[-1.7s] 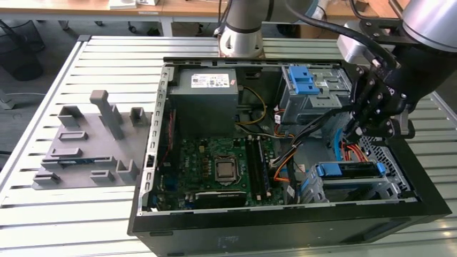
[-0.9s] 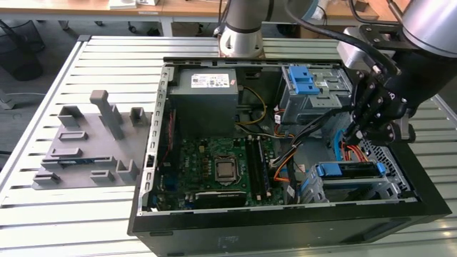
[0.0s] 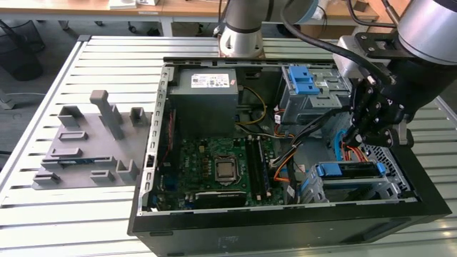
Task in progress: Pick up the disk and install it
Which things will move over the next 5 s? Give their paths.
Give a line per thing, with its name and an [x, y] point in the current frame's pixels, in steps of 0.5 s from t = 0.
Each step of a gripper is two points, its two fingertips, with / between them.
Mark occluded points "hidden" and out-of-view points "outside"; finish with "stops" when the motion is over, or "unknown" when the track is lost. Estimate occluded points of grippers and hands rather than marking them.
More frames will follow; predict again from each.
gripper: [351, 139]/[352, 143] [350, 142]/[351, 145] [349, 142]/[351, 146] [350, 142]/[351, 145] [349, 145]/[350, 149] [348, 147]/[349, 151] [349, 150]/[350, 154] [349, 151]/[350, 154] [349, 151]/[350, 155] [348, 153]/[349, 156] [349, 156]/[350, 159]

